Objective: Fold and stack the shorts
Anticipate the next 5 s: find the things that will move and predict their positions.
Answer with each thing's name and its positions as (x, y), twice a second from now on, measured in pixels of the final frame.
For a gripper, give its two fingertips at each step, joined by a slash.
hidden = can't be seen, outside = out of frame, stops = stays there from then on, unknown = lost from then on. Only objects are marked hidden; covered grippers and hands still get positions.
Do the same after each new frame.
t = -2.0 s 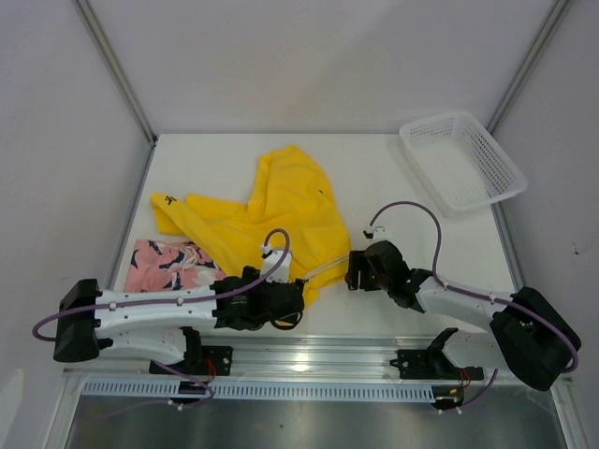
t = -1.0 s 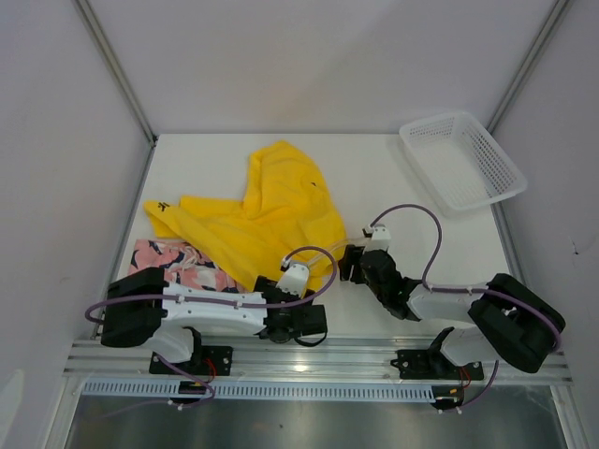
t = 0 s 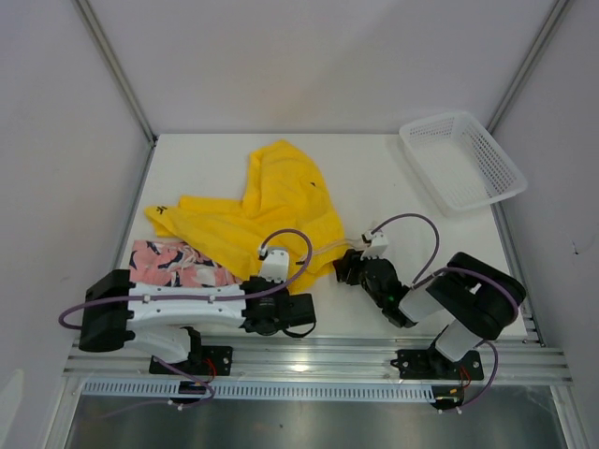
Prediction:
yellow shorts: (263, 224) (260, 223) (271, 223) (280, 224) (291, 223) (302, 221) (307, 220) stops
robot's left gripper: (267, 293)/(267, 293) (253, 291)/(253, 291) (266, 299)/(266, 299) (284, 309)/(284, 309) (325, 311)/(325, 311) (334, 314)/(356, 327) (299, 246)/(328, 253) (236, 185)/(255, 175) (249, 161)/(267, 149) (251, 168)/(262, 157) (260, 165)/(260, 165)
robot's right gripper: (334, 260)/(348, 258) (340, 249)/(340, 249) (367, 230)/(368, 230) (376, 231)/(376, 231) (391, 216)/(391, 216) (411, 205)/(423, 212) (409, 189)/(420, 196) (364, 183)/(370, 187) (360, 202)/(363, 205) stops

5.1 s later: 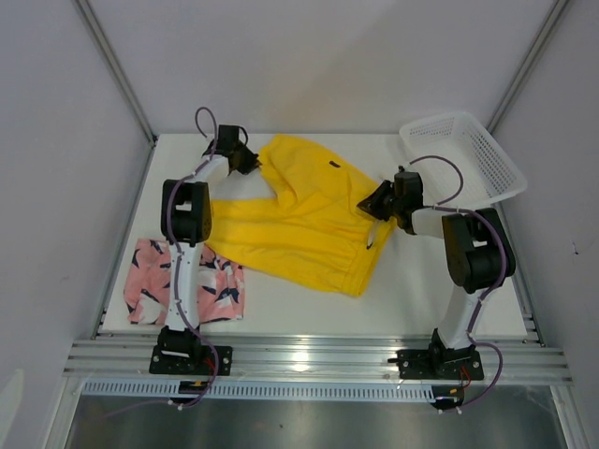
robot's left gripper: (259, 165)/(259, 165) (230, 169)/(230, 169) (205, 175)/(214, 159) (236, 149)/(245, 139) (247, 164)/(256, 153) (256, 163)/(263, 154) (261, 151)/(261, 151) (259, 142)/(267, 134) (260, 149)/(279, 137) (234, 167)/(257, 156) (238, 169)/(258, 161)
robot's right gripper: (360, 205)/(361, 206) (371, 211)/(371, 211) (373, 210)/(373, 210) (374, 210)/(374, 210) (373, 210)/(373, 210) (372, 211)/(372, 211) (372, 210)/(372, 210) (371, 209)/(371, 209) (371, 209)/(371, 209) (374, 200)/(374, 200) (370, 200)/(370, 200)

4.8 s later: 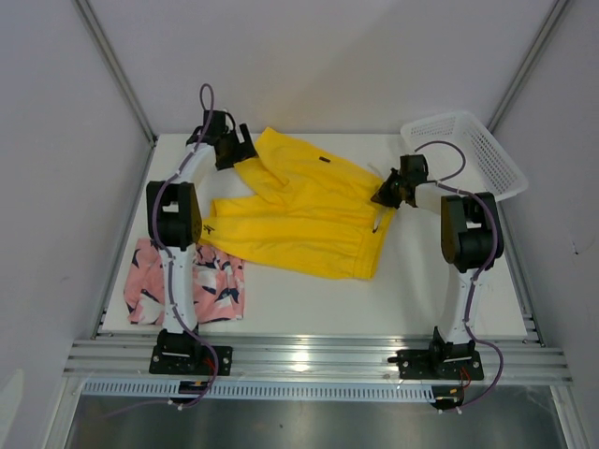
robot's left gripper: (235, 166)/(257, 157) (242, 173)/(255, 168) (239, 176)/(255, 170) (246, 180)/(246, 180) (238, 201)/(238, 201) (227, 210)/(239, 203) (225, 166)/(245, 155) (248, 189)/(260, 183) (245, 188)/(263, 180) (247, 185)/(262, 179) (250, 173)/(270, 172)
robot's right gripper: (373, 199)/(373, 199) (365, 201)/(365, 201) (360, 206)/(360, 206) (356, 206)/(356, 206) (351, 200)/(351, 200) (356, 187)/(359, 189) (335, 215)/(341, 217) (327, 230)/(332, 232) stops

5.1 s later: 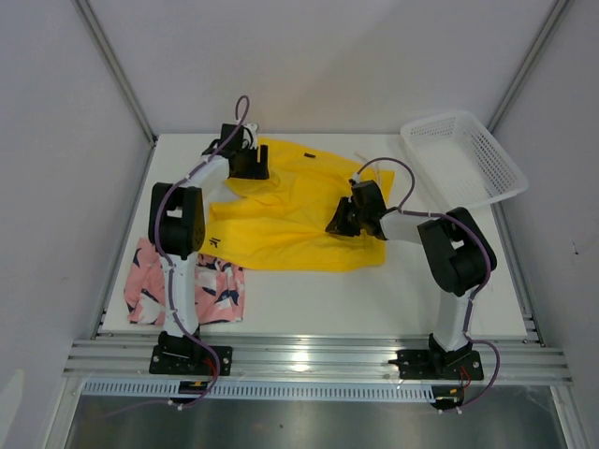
yellow shorts: (299, 211) (299, 211) (298, 211) (297, 211) (290, 209) (283, 208) (280, 206) (281, 205) (288, 204) (297, 200) (299, 199)
robot's left gripper: (248, 176)/(268, 177) (247, 173)/(266, 178) (254, 179)/(263, 182) (256, 180)/(256, 180) (244, 176)/(244, 176) (226, 174)/(226, 174) (198, 193)/(198, 193) (193, 200)/(197, 198) (180, 192)/(200, 177) (199, 192)/(217, 178) (214, 183)/(230, 172)
robot's right gripper: (327, 230)/(330, 231) (327, 231)/(330, 232) (326, 232)/(328, 233) (324, 231)/(325, 231) (326, 227)/(326, 227) (327, 224)/(327, 224) (327, 223)/(327, 223) (327, 223)/(327, 223) (339, 212)/(350, 215) (359, 198)/(373, 203) (361, 197)/(374, 202)

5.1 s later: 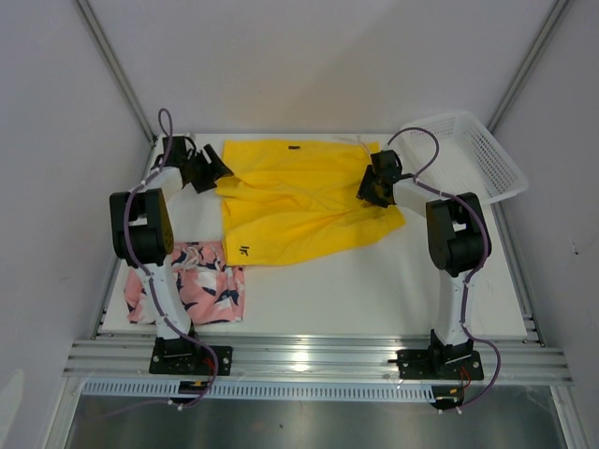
yellow shorts: (299, 199) (292, 199) (289, 201) (292, 201) (296, 201) (295, 201) (293, 200) (293, 200) (293, 199) (293, 189) (293, 188)
robot's left gripper: (218, 185)/(233, 174) (231, 189)/(236, 186) (226, 189)/(226, 189) (219, 185)/(219, 185) (230, 209)/(243, 207) (213, 205)/(238, 201) (204, 177)/(222, 164) (210, 177)/(223, 166) (221, 160)/(221, 160) (210, 145)/(219, 133) (195, 164)/(213, 144)
robot's right gripper: (360, 197)/(373, 202) (347, 199)/(356, 202) (350, 201)/(350, 201) (354, 198)/(354, 198) (358, 192)/(358, 192) (345, 194)/(356, 197) (330, 211)/(342, 213) (340, 210)/(351, 212) (343, 213)/(351, 215) (347, 191)/(353, 194) (362, 192)/(378, 200)

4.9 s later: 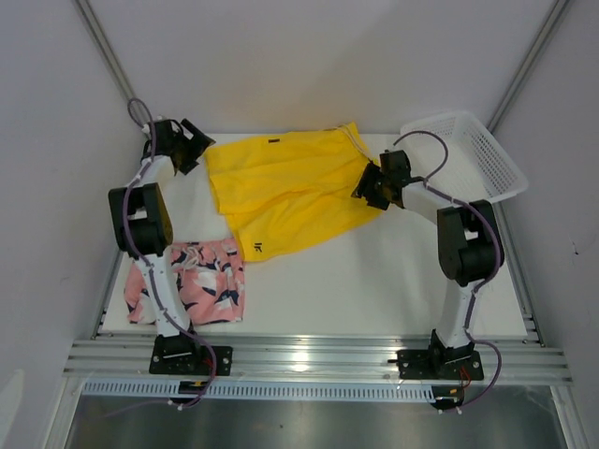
robot's left gripper: (200, 163)/(215, 143) (219, 208)/(241, 190) (224, 237)/(246, 220) (241, 258)/(262, 240) (249, 263)/(270, 245) (254, 263)/(274, 243) (257, 266)/(275, 246) (252, 263)/(260, 253) (252, 255)/(252, 255) (249, 249)/(249, 249) (248, 250)/(248, 250)
robot's right gripper: (354, 195)/(369, 202) (390, 195)/(405, 208) (383, 192)/(396, 205) (380, 190)/(393, 204) (380, 191)/(393, 205) (381, 192)/(384, 196) (383, 196)/(383, 196) (385, 202)/(385, 202) (387, 205)/(396, 216) (388, 205)/(404, 225) (392, 205)/(398, 214)

